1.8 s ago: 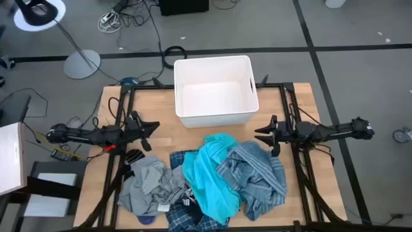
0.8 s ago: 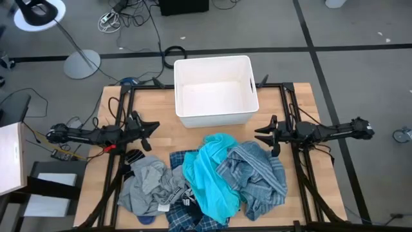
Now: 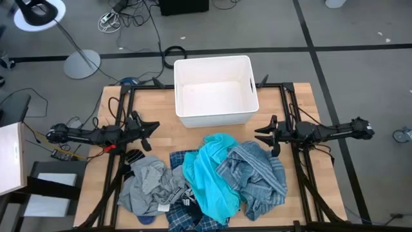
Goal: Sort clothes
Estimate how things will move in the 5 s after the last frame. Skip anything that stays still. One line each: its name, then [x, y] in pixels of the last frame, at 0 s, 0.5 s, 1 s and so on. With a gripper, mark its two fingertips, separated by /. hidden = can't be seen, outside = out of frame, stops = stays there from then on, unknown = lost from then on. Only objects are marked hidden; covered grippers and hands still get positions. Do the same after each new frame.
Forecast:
robot's right gripper: [254, 136]/[254, 131] [254, 136]/[254, 131] [254, 136]/[254, 131] [254, 136]/[254, 131] [254, 136]/[254, 131] [260, 130]/[258, 127] [281, 117]/[278, 111] [262, 117]/[263, 111] [264, 147]/[269, 137] [258, 171]/[265, 161] [249, 174]/[252, 170]

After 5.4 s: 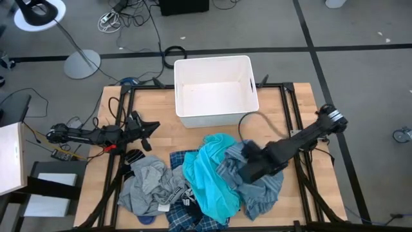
blue striped garment: [252, 177] [234, 126] [215, 76] [205, 80] [201, 95] [208, 101] stops
robot's right gripper: [252, 162]/[252, 161] [232, 110]/[232, 110] [231, 20]/[231, 20] [214, 37]/[214, 37] [212, 82]/[212, 81] [204, 99]/[208, 95] [203, 93]/[209, 87] [226, 76]/[230, 68] [229, 124]/[233, 114] [217, 161]/[219, 152] [209, 178]/[211, 169]

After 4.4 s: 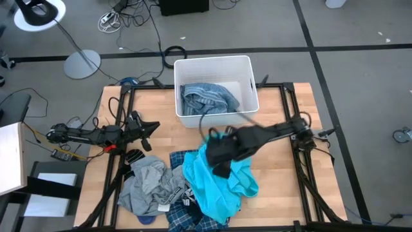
turquoise garment: [218, 175] [219, 175] [220, 175] [222, 154] [218, 93] [223, 69] [220, 93] stops
robot's right gripper: [219, 157]/[222, 148] [209, 174]/[212, 166] [207, 174]/[207, 173] [218, 128]/[218, 128] [226, 44]/[226, 44] [220, 45]/[220, 45] [214, 95]/[216, 92] [208, 111]/[215, 105] [214, 89]/[222, 83] [239, 83]/[245, 74] [245, 97]/[250, 87]

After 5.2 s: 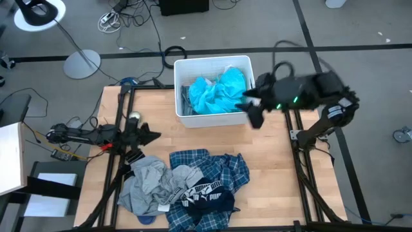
gray sock: [152, 178] [152, 178] [152, 178] [152, 178] [152, 178] [152, 178] [152, 178] [152, 178] [152, 178] [154, 173] [164, 157]
robot's left gripper: [161, 135]/[160, 136] [145, 130]/[145, 131] [156, 144]/[156, 144] [166, 151]/[167, 152] [169, 161]/[169, 161] [157, 164]/[157, 164] [155, 167]/[157, 168] [150, 164]/[155, 166] [151, 171]/[155, 173] [156, 176]/[156, 176] [173, 136]/[173, 136]
robot's right gripper: [236, 106]/[242, 95] [220, 151]/[231, 142] [230, 179]/[237, 170] [244, 194]/[249, 184] [253, 180]/[257, 172] [254, 176]/[257, 168] [254, 176]/[257, 168] [254, 176]/[257, 168] [254, 176]/[257, 168] [254, 174]/[256, 166] [248, 174]/[251, 168]

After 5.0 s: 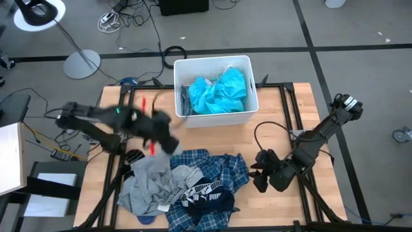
gray sock: [164, 157] [175, 149] [175, 149] [175, 149] [175, 149] [175, 149] [175, 149] [175, 149] [175, 147] [179, 138] [193, 109]
robot's left gripper: [173, 136]/[173, 136] [184, 68]/[184, 68] [199, 73]/[199, 73] [177, 67]/[177, 67] [155, 93]/[155, 93] [157, 106]/[159, 107] [164, 127]/[166, 130] [173, 143]/[174, 147] [174, 150]/[174, 150] [177, 136]/[177, 136] [197, 86]/[197, 86]
robot's right gripper: [248, 174]/[251, 168] [239, 164]/[243, 160] [234, 152]/[238, 149] [234, 152]/[238, 149] [235, 158]/[239, 154] [235, 160]/[238, 155] [232, 155]/[236, 151] [231, 152]/[235, 149] [232, 158]/[236, 155] [232, 161]/[235, 156] [229, 156]/[232, 152]

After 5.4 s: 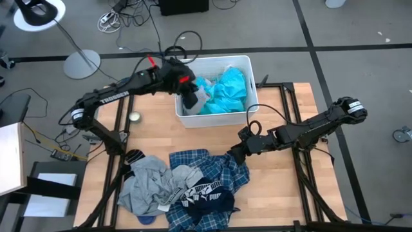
large gray garment: [151, 188] [151, 188] [151, 188] [151, 187] [151, 186] [167, 152] [188, 101] [192, 72] [184, 65] [185, 72] [196, 90]
robot's left gripper: [196, 85]/[198, 88] [179, 96]/[181, 101] [160, 144]/[164, 147] [150, 163]/[155, 165] [157, 164]/[157, 164] [172, 108]/[172, 108] [177, 17]/[177, 17] outside outside [202, 9]/[202, 9] [198, 75]/[198, 75]
robot's right gripper: [227, 152]/[231, 149] [227, 153]/[230, 149] [230, 163]/[232, 158] [232, 169]/[233, 163] [233, 171]/[234, 165] [232, 170]/[233, 164] [229, 164]/[231, 159] [227, 157]/[230, 152] [227, 153]/[230, 148] [226, 151]/[230, 146] [226, 149]/[230, 145]

